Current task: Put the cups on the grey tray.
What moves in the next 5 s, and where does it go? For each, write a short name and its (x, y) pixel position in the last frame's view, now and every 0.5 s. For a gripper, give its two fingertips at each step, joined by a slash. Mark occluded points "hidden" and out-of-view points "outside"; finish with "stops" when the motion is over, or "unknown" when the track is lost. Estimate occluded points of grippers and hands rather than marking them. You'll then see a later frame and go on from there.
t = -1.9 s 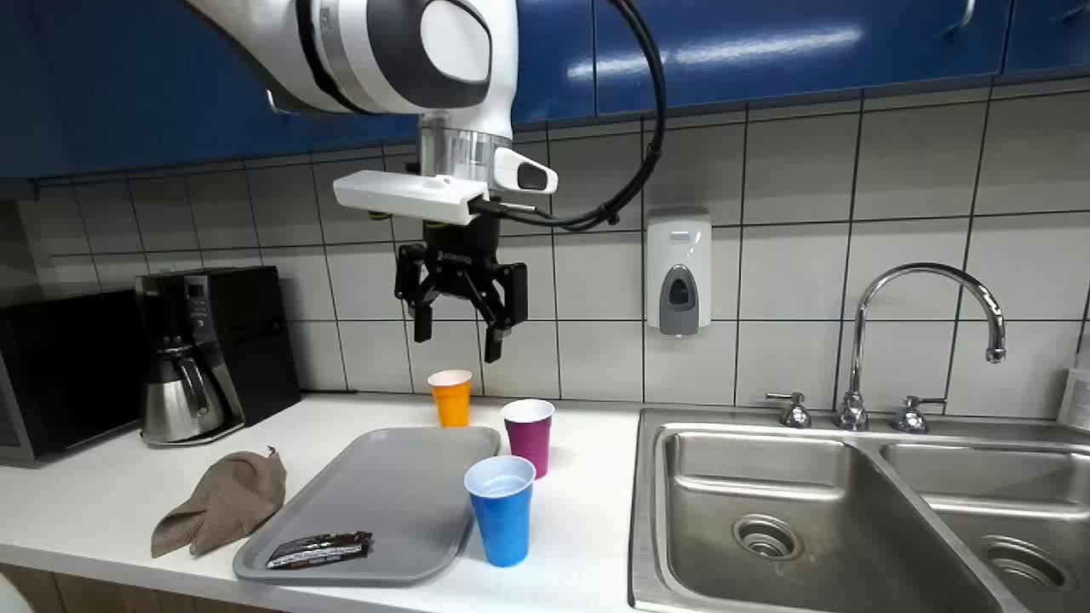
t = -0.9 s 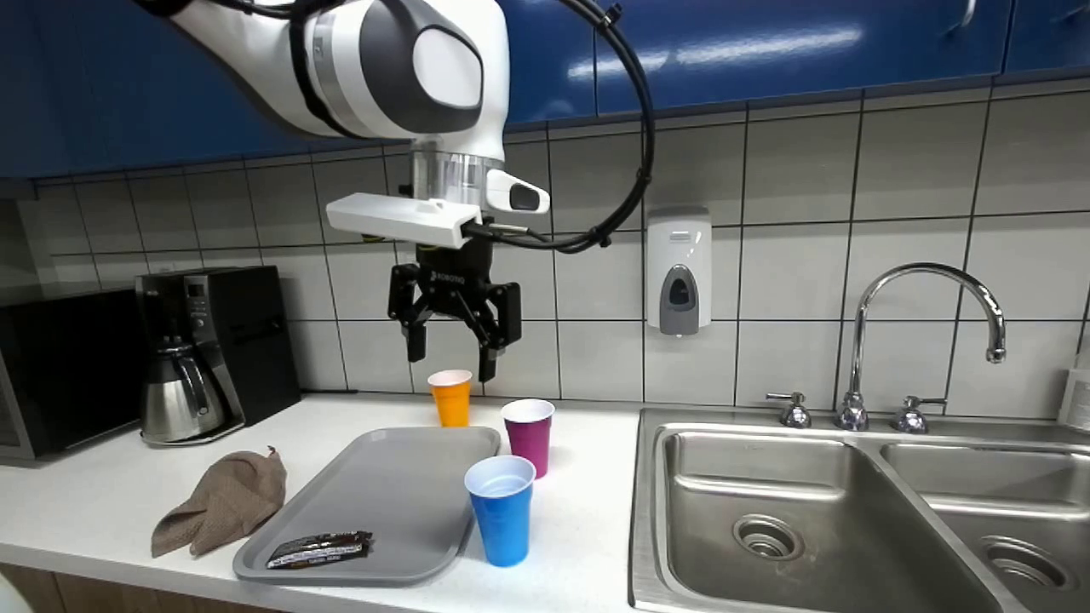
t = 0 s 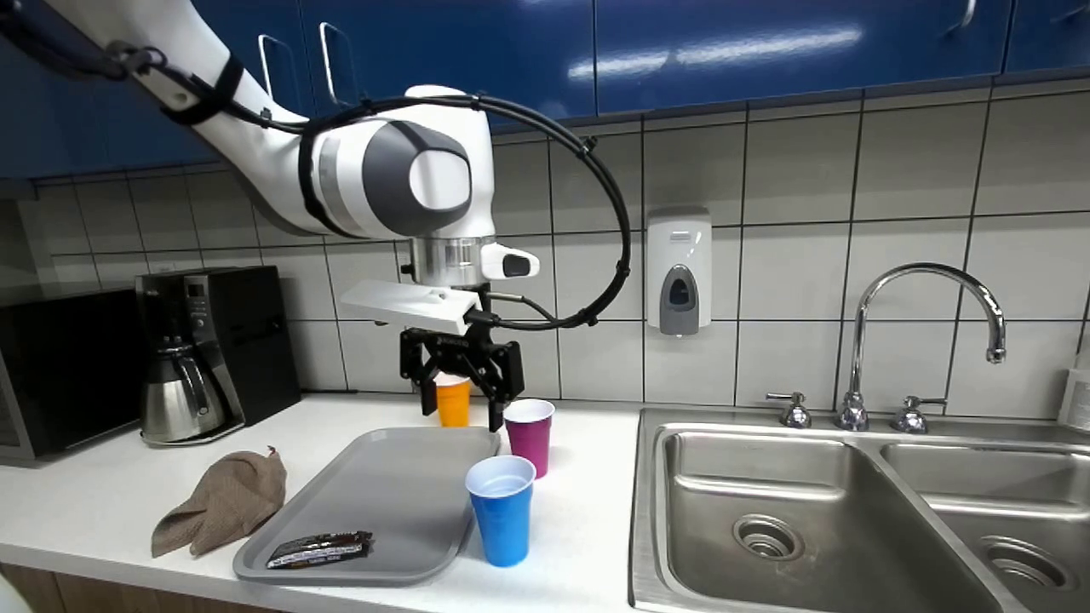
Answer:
blue plastic cup: (501, 509) (501, 509) (501, 509) (501, 509) (501, 509) (499, 505) (492, 492) (485, 479) (461, 467) (430, 465) (418, 476)
gripper: (496, 427)/(432, 414) (507, 451)/(446, 440) (506, 467)/(447, 457) (508, 483)/(450, 473) (506, 490)/(453, 481) (491, 495)/(470, 492) (483, 493)/(481, 493) (477, 467)/(475, 467) (436, 456)/(434, 456) (404, 452)/(402, 452) (390, 465)/(388, 465)

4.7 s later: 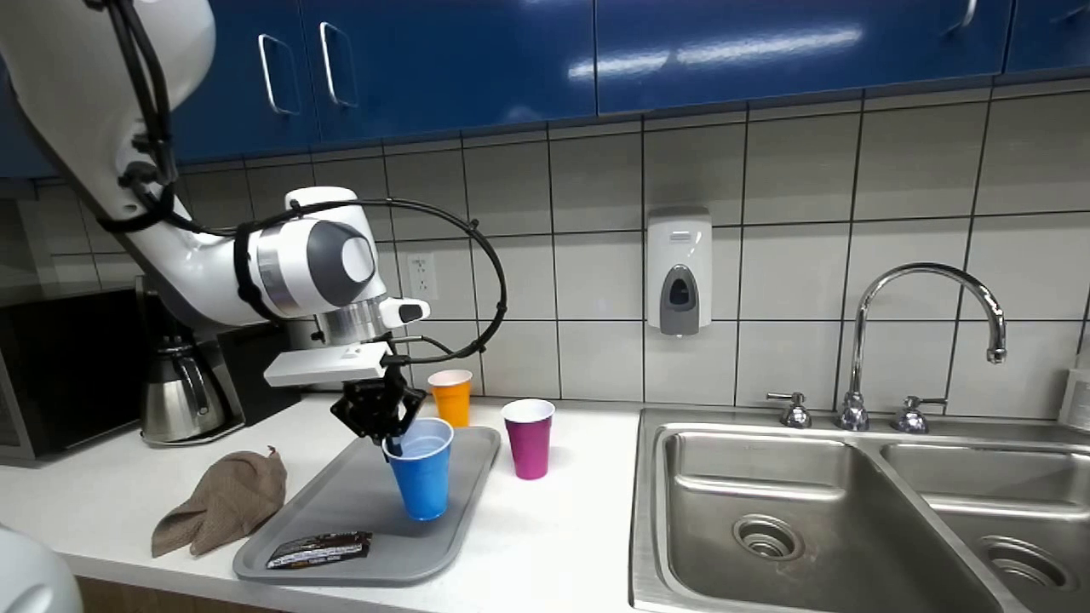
blue plastic cup: (419, 468) (417, 483) (415, 498) (413, 506) stops
gripper: (396, 457)/(394, 458) (388, 470)/(386, 471) (389, 485)/(387, 486) (399, 492)/(381, 495) (415, 481)/(365, 487) (426, 446)/(368, 453) (459, 408)/(405, 414) (470, 403)/(418, 408) (470, 404)/(418, 408) (472, 405)/(421, 409) (482, 411)/(435, 413)

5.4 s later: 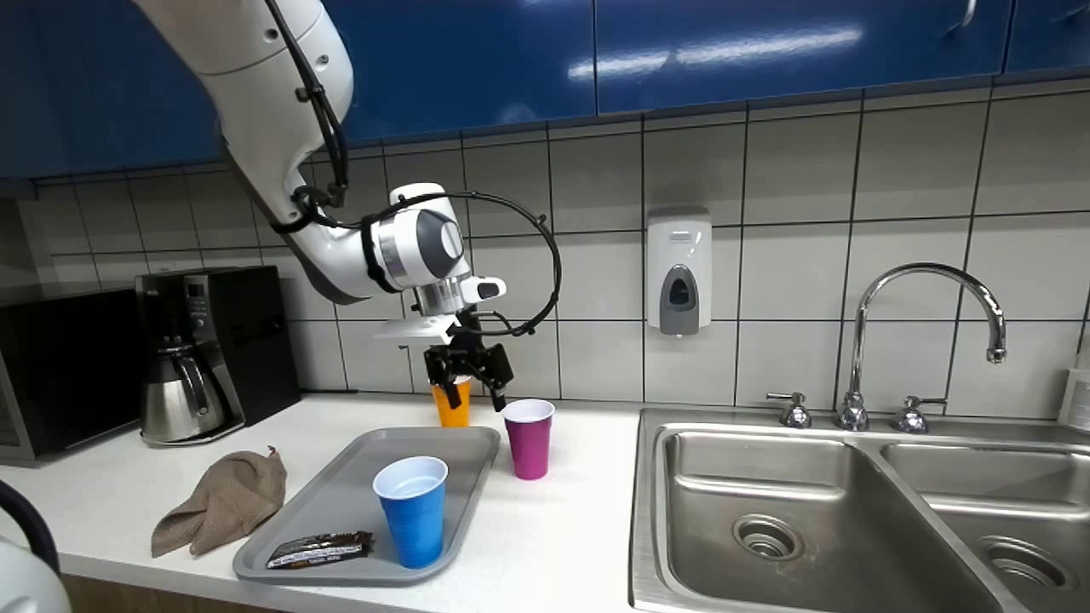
purple plastic cup: (528, 438) (528, 438) (528, 438) (528, 438) (528, 438) (529, 437) (530, 436) (514, 423) (486, 427) (462, 441) (446, 452)
gripper: (500, 409)/(457, 408) (515, 414)/(476, 413) (519, 407)/(483, 405) (528, 414)/(494, 411) (526, 420)/(504, 417) (520, 419)/(518, 419) (520, 418)/(518, 418) (503, 407)/(501, 407) (473, 407)/(471, 407) (446, 426)/(444, 426) (430, 434)/(428, 434)

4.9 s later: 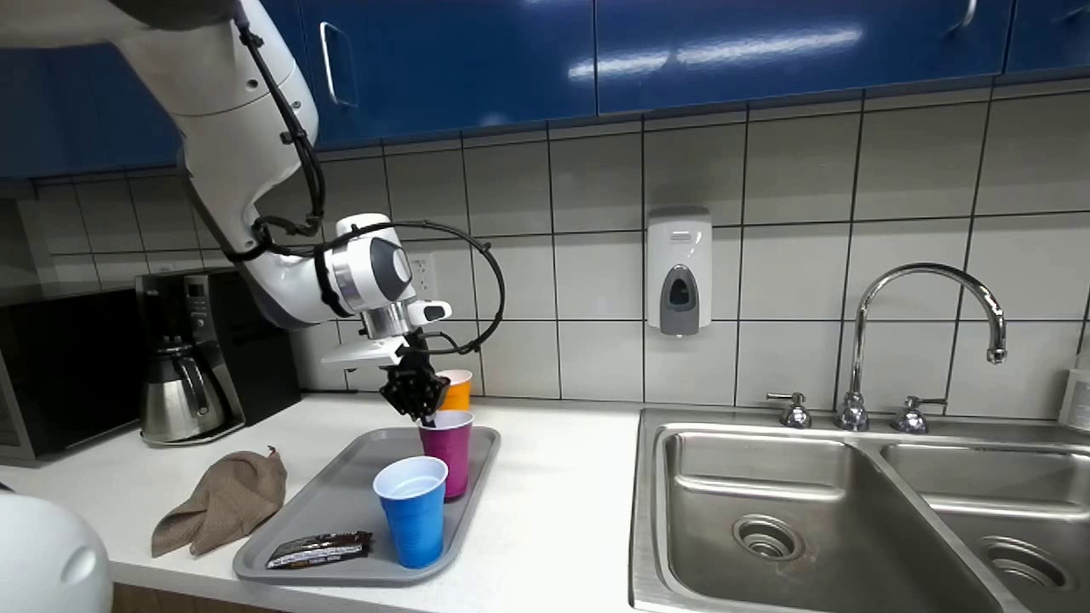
gripper: (431, 434)/(429, 434) (427, 438)/(425, 438) (435, 437)/(416, 438) (447, 423)/(406, 425) (448, 404)/(405, 406) (448, 407)/(405, 409) (449, 402)/(407, 403) (449, 394)/(409, 395) (446, 384)/(409, 385) (446, 381)/(410, 382) (451, 380)/(416, 380)

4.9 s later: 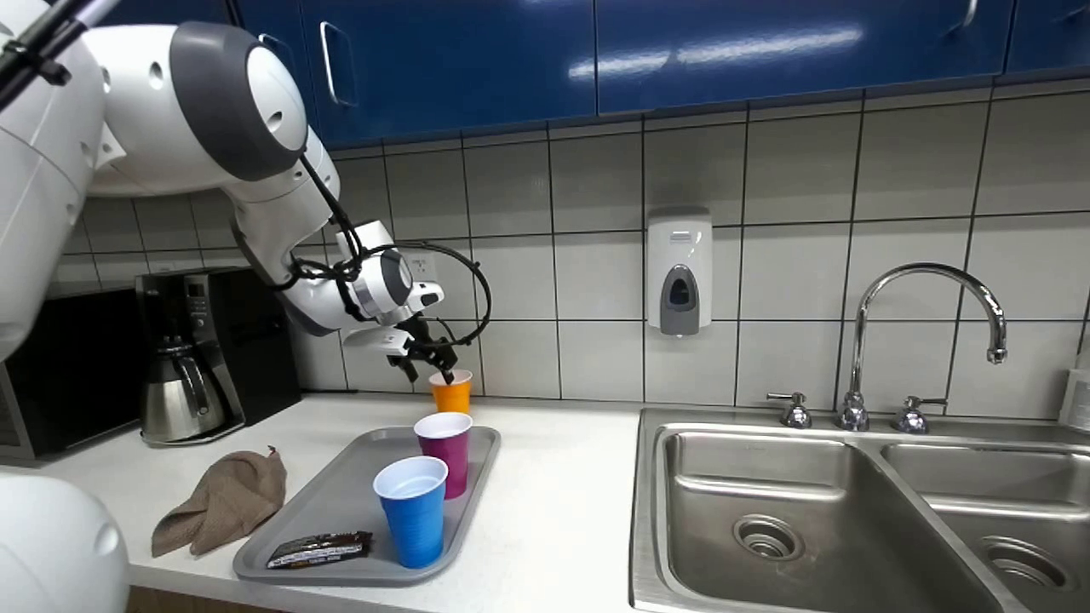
orange plastic cup: (451, 398) (451, 398) (451, 398) (452, 398) (453, 398) (455, 398) (458, 391) (457, 383) (448, 381) (436, 384) (424, 387)
gripper: (450, 380)/(416, 380) (452, 376)/(418, 375) (454, 378)/(421, 376) (457, 385)/(425, 384) (452, 389)/(435, 388) (446, 391)/(445, 391) (451, 386)/(450, 386) (451, 369)/(450, 370) (441, 373)/(440, 373) (428, 369)/(427, 369) (416, 376)/(415, 376)

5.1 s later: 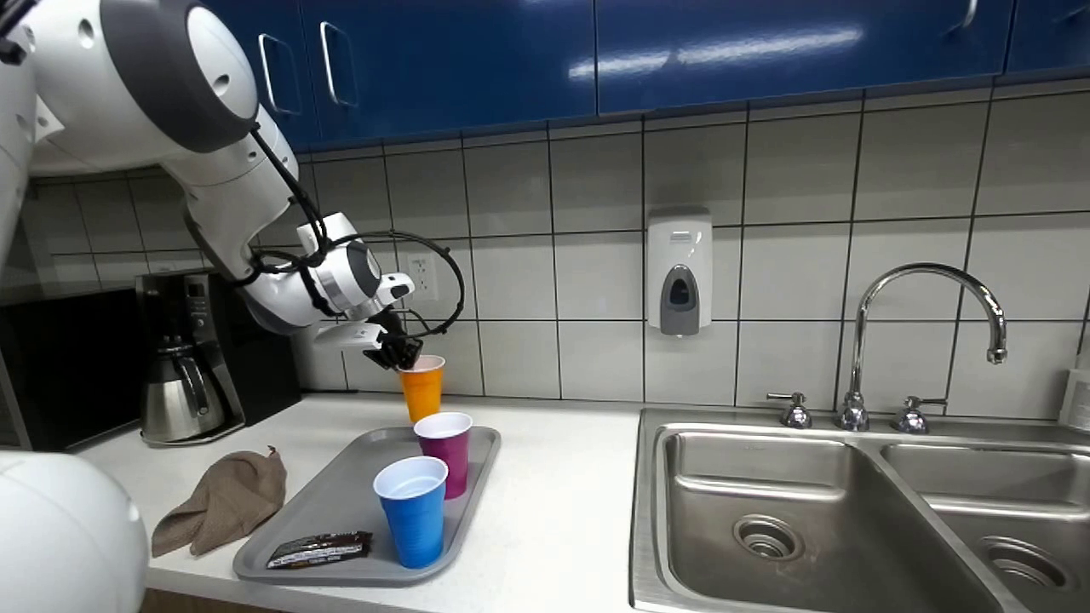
orange plastic cup: (421, 388) (407, 402) (403, 415) (406, 424) stops
gripper: (413, 379)/(411, 379) (397, 391)/(395, 392) (391, 406)/(389, 406) (394, 415)/(393, 415) (396, 419)/(394, 419) (407, 416)/(380, 422) (415, 397)/(371, 406) (420, 380)/(375, 389) (429, 377)/(383, 385) (404, 390)/(357, 396) (370, 401)/(321, 406)

